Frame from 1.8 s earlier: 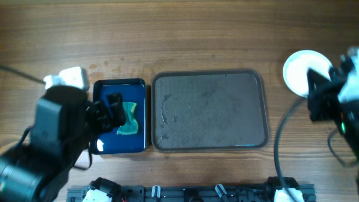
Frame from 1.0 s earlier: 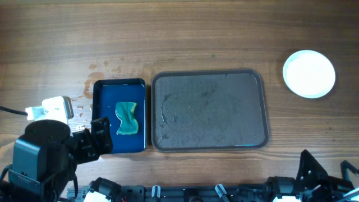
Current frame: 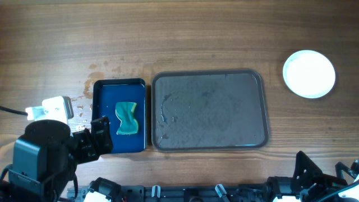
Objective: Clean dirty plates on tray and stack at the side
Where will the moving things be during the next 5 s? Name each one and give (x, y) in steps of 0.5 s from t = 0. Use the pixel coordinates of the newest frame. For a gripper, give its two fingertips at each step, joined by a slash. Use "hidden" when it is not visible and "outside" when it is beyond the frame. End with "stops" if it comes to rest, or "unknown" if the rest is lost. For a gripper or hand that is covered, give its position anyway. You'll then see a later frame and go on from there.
robot's left gripper: (67, 128)/(106, 120) (67, 126)/(106, 118) (29, 93)/(63, 77) (60, 95)/(89, 93) (62, 101)/(91, 102) (75, 100)/(101, 100) (94, 111)/(114, 104) stops
robot's right gripper: (299, 152)/(338, 163) (299, 152)/(338, 163) (299, 152)/(338, 163) (298, 153)/(337, 163) (298, 153)/(337, 163) (298, 153)/(337, 163) (298, 153)/(337, 163) (298, 153)/(337, 163) (298, 153)/(337, 163) (315, 115)/outside (268, 96)/(303, 91)

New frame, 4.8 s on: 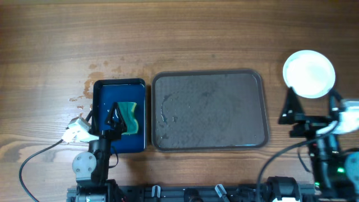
robot's left gripper: (94, 111)/(114, 104) (94, 111)/(114, 104) (94, 111)/(114, 104) (94, 111)/(114, 104) (94, 111)/(114, 104) (94, 111)/(114, 104) (94, 111)/(114, 104) (88, 108)/(119, 108) stops
robot's right gripper: (288, 88)/(328, 88) (259, 101)/(290, 93) (260, 101)/(288, 94) (251, 103)/(276, 102) (249, 105)/(276, 103) stops

